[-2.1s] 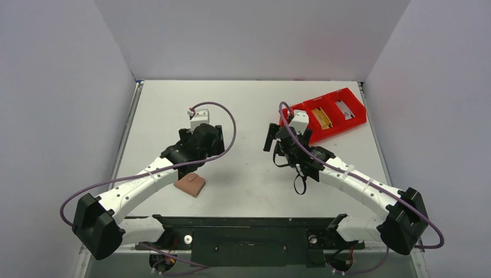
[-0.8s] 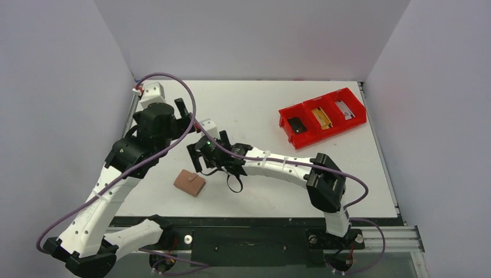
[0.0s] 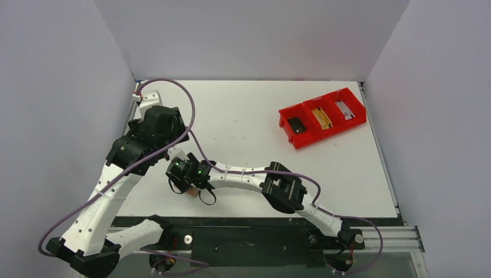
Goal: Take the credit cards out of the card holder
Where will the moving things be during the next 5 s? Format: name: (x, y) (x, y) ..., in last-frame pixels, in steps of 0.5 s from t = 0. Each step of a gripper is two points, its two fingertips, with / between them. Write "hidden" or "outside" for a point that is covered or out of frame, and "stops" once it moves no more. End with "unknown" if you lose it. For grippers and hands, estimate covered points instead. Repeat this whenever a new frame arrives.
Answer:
brown card holder: (189, 183) (192, 182) (204, 180) (225, 176) (234, 173) (236, 172) (238, 171) (242, 169) (245, 169) (247, 169) (252, 168)
robot's left gripper: (156, 136)/(180, 129) (160, 139)/(183, 131) (167, 137)/(189, 128) (194, 136)/(213, 128) (208, 136)/(224, 128) (185, 136)/(202, 126) (202, 164)/(220, 157) (213, 171)/(230, 167) (211, 165)/(227, 161) (214, 162)/(225, 159) (224, 167)/(233, 165)
robot's right gripper: (181, 184)/(192, 175) (187, 180)/(189, 178) (202, 175)/(202, 175) (231, 171)/(231, 171) (237, 171)/(237, 171) (242, 167)/(242, 167) (247, 163)/(247, 163) (250, 159)/(250, 159) (252, 159)/(252, 159) (250, 155)/(250, 155) (277, 161)/(277, 161)

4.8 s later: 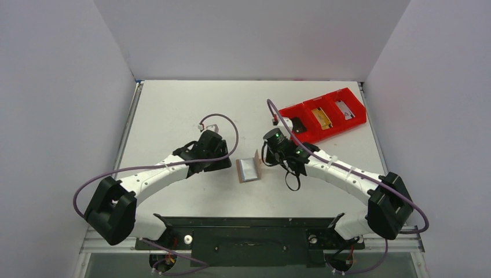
brown card holder: (249, 168) (255, 169) (247, 167) (242, 166) (239, 165) (238, 166) (243, 167) (243, 167) (242, 168) (241, 169) (239, 171)
robot's left gripper: (220, 166)/(230, 164) (227, 166)/(236, 164) (228, 165)/(234, 164) (224, 163)/(229, 162) (219, 162)/(224, 161) (213, 162)/(217, 160) (220, 166)/(222, 165) (223, 169)/(224, 169) (223, 169)/(224, 169) (222, 170)/(223, 169) (224, 160)/(225, 159)
robot's right gripper: (267, 156)/(267, 156) (277, 168)/(277, 168) (270, 168)/(270, 168) (263, 162)/(264, 162) (253, 147)/(261, 147) (236, 158)/(237, 158) (237, 165)/(248, 165) (232, 165)/(245, 164) (229, 169)/(240, 168) (237, 170)/(240, 170) (237, 172)/(238, 172)

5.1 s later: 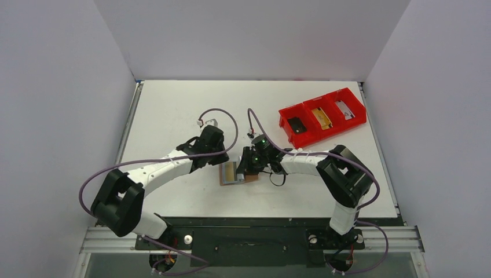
robot's left gripper: (226, 158)/(228, 158) (233, 164)/(234, 164) (240, 162)/(240, 162) (248, 167)/(248, 166) (243, 159)/(244, 159) (233, 160)/(234, 160) (240, 168)/(241, 168) (251, 169)/(252, 169) (250, 168)/(250, 168) (243, 168)/(243, 168) (227, 165)/(228, 165)
robot's right gripper: (236, 172)/(238, 172) (232, 170)/(239, 170) (236, 168)/(244, 168) (246, 164)/(251, 164) (245, 167)/(246, 167) (237, 160)/(238, 160) (245, 154)/(245, 154) (257, 156)/(257, 156) (248, 161)/(248, 161) (243, 160)/(243, 160) (238, 166)/(239, 166)

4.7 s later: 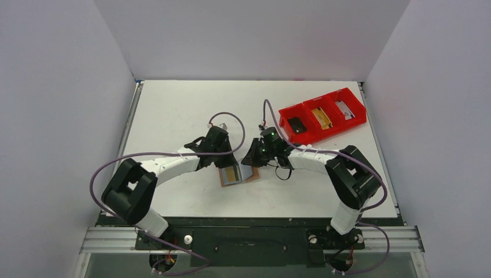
gold credit card: (232, 173) (232, 172) (233, 172) (234, 171) (234, 170) (235, 169) (236, 169) (238, 169) (240, 168) stops
robot's left gripper: (236, 164)/(237, 163) (226, 169)/(226, 168) (227, 170)/(227, 169) (228, 168)/(228, 168) stops

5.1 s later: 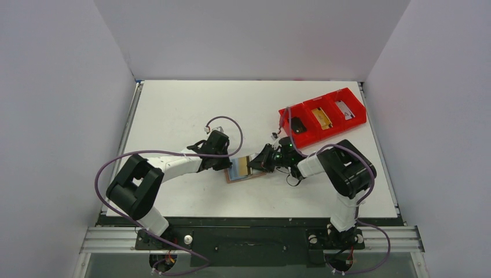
gold credit card: (244, 167) (251, 165) (255, 162) (279, 143) (322, 119) stops
robot's left gripper: (231, 166)/(231, 166) (231, 166)/(231, 166) (230, 163)/(230, 163) (230, 154)/(236, 153) (230, 157)/(237, 156) (228, 155)/(235, 155) (225, 155)/(232, 155) (224, 156)/(231, 155) (224, 155)/(231, 154) (218, 157)/(225, 156) (209, 163)/(216, 160)
robot's right gripper: (248, 166)/(248, 166) (254, 165)/(254, 165) (257, 161)/(257, 161) (278, 137)/(278, 137) (317, 106)/(317, 106) (330, 101)/(330, 101) (327, 107)/(327, 107) (323, 113)/(323, 113) (319, 113)/(324, 113) (295, 106)/(306, 106) (252, 154)/(262, 153)

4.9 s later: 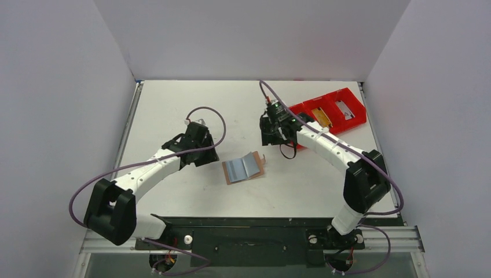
robot's left gripper: (211, 161)/(218, 159) (206, 165)/(212, 162) (208, 164)/(214, 161) (210, 165)/(216, 162) (213, 168)/(219, 165) (222, 168)/(228, 165) (225, 166)/(231, 163) (225, 167)/(231, 164) (224, 167)/(230, 165) (229, 167)/(232, 166) (229, 168)/(229, 168)
robot's right gripper: (263, 143)/(273, 142) (234, 166)/(243, 164) (231, 172)/(240, 170) (232, 171)/(236, 170) stops

